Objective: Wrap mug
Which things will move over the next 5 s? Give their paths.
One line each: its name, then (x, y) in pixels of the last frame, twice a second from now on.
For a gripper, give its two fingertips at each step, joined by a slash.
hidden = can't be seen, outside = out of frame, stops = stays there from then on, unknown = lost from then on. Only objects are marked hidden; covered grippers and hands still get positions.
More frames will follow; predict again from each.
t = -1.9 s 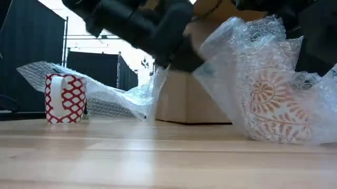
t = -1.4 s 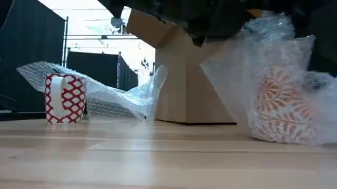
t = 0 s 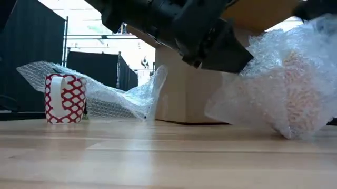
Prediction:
orange leaf-patterned mug: (287, 92) (261, 93) (243, 94) (242, 94) (244, 94) (244, 94) (244, 94) (244, 94) (244, 94) (247, 94) (251, 94)
bubble wrap sheet: (282, 81) (262, 82) (243, 83) (244, 83) (249, 83) (250, 84) (246, 84) (243, 81) (242, 81) (247, 84) (256, 87)
left gripper: (264, 72)/(266, 67) (250, 63)/(254, 59) (224, 63)/(229, 60) (222, 63)/(227, 60) (224, 63)/(230, 60) (224, 63)/(230, 60) (210, 54)/(232, 48) (208, 26)/(217, 21) (204, 17)/(209, 14) (195, 18)/(200, 15) (184, 17)/(188, 15)
right gripper: (324, 79)/(334, 84) (305, 87)/(313, 92) (282, 90)/(287, 94) (298, 74)/(305, 81) (311, 37)/(321, 39) (287, 51)/(291, 60) (287, 58)/(292, 67) (285, 48)/(290, 56) (267, 38)/(279, 43) (257, 56)/(271, 59) (259, 93)/(269, 95)

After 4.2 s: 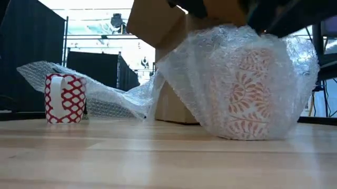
orange leaf-patterned mug: (244, 94) (248, 94) (256, 72) (270, 9) hidden hidden hidden hidden hidden hidden hidden
bubble wrap sheet: (242, 81) (251, 85) (263, 69) (279, 12) hidden (189, 5) hidden hidden hidden hidden hidden
left gripper: (202, 18)/(207, 16) (191, 18)/(195, 15) (182, 17)/(185, 15) outside outside outside outside outside outside outside (114, 25)/(117, 24)
right gripper: (255, 35)/(273, 38) (257, 71)/(270, 74) (266, 75)/(276, 78) (287, 3)/(298, 5) outside outside (196, 41)/(207, 44) (203, 64)/(215, 67) (204, 46)/(219, 49) outside outside

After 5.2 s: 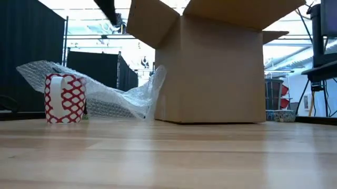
red and white patterned mug: (65, 99) (65, 99) (65, 99) (64, 99) (63, 80) (75, 4) (65, 1) (61, 1) (61, 2) hidden hidden
bubble wrap sheet: (97, 92) (97, 92) (97, 92) (99, 94) (99, 93) (100, 102) (100, 102) (98, 103) (94, 104) (85, 109) (125, 127)
left gripper: (114, 25)/(117, 24) (68, 47)/(72, 45) (43, 74)/(54, 72) (54, 97)/(62, 93) (61, 81)/(65, 77) (71, 2)/(76, 2) outside outside outside outside outside
right gripper: outside outside outside outside outside outside (64, 33)/(93, 49) (53, 59)/(83, 70) (35, 104)/(67, 104) (11, 133)/(53, 123) (180, 104)/(204, 97)

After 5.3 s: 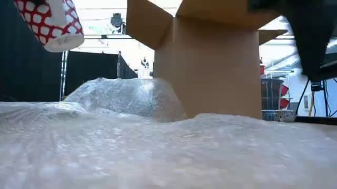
red and white patterned mug: (47, 17) (117, 30) (119, 66) (66, 62) (91, 41) (156, 61) (128, 49) (100, 37) (110, 26) (130, 17) (123, 48)
bubble wrap sheet: (158, 139) (158, 139) (161, 141) (202, 125) (205, 117) (201, 118) (191, 117) (181, 116) (178, 122) (177, 131) (173, 137)
left gripper: (41, 6)/(46, 2) (115, 19)/(119, 14) (121, 68)/(125, 63) (79, 94)/(85, 88) outside (166, 66)/(170, 61) (137, 59)/(142, 54) (109, 52)/(114, 47) (119, 35)/(124, 30) (139, 16)/(143, 11) (127, 53)/(132, 48)
right gripper: (311, 81)/(318, 79) outside (245, 159)/(232, 141) (321, 135)/(317, 130) (336, 114)/(333, 109) (324, 116)/(316, 110) (298, 117)/(287, 110) (271, 118)/(259, 110) (285, 126)/(272, 118) (309, 135)/(296, 127) (315, 139)/(303, 131)

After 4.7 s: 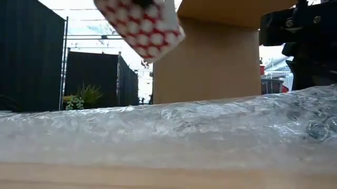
red and white patterned mug: (138, 13) (113, 71) (0, 55) (18, 3) (168, 47) (176, 61) (183, 76) (187, 84) stops
bubble wrap sheet: (176, 134) (171, 139) (168, 144) (168, 147) (168, 147) (170, 145) (171, 143) stops
left gripper: (146, 8)/(151, 3) (114, 83)/(120, 78) outside outside (176, 49)/(182, 44) (175, 48)/(181, 44) (174, 47)/(181, 45) (157, 36)/(161, 34) (64, 57)/(92, 66) (79, 115)/(104, 117) (88, 122)/(104, 121)
right gripper: (319, 139)/(305, 131) (313, 139)/(301, 131) (315, 138)/(302, 130) (324, 138)/(311, 130) (317, 138)/(304, 130) (315, 137)/(303, 130) (314, 136)/(301, 129) (315, 135)/(302, 129) (318, 135)/(305, 129) (313, 135)/(300, 129) (312, 135)/(299, 129)

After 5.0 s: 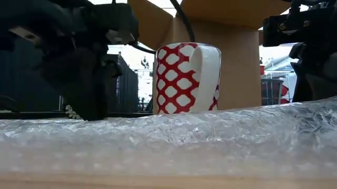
red and white patterned mug: (187, 84) (187, 84) (186, 84) (163, 83) (157, 83) stops
bubble wrap sheet: (171, 142) (171, 142) (170, 145) (165, 134) (161, 123) (158, 113) (155, 105) (157, 116) (164, 135) (168, 143) (168, 144)
left gripper: (88, 122)/(104, 121) (97, 123)/(119, 121) (85, 127)/(110, 126) (69, 90)/(81, 88) (59, 67)/(68, 65) (49, 50)/(59, 48) (42, 37)/(52, 34) (25, 51)/(46, 49) (8, 22)/(26, 17) (29, 40)/(41, 38) (37, 89)/(54, 88)
right gripper: (312, 135)/(299, 129) (312, 135)/(299, 129) (311, 136)/(298, 130) (306, 126)/(295, 119) (296, 128)/(282, 120) (284, 133)/(267, 125) (274, 138)/(255, 129) (275, 136)/(257, 127) stops

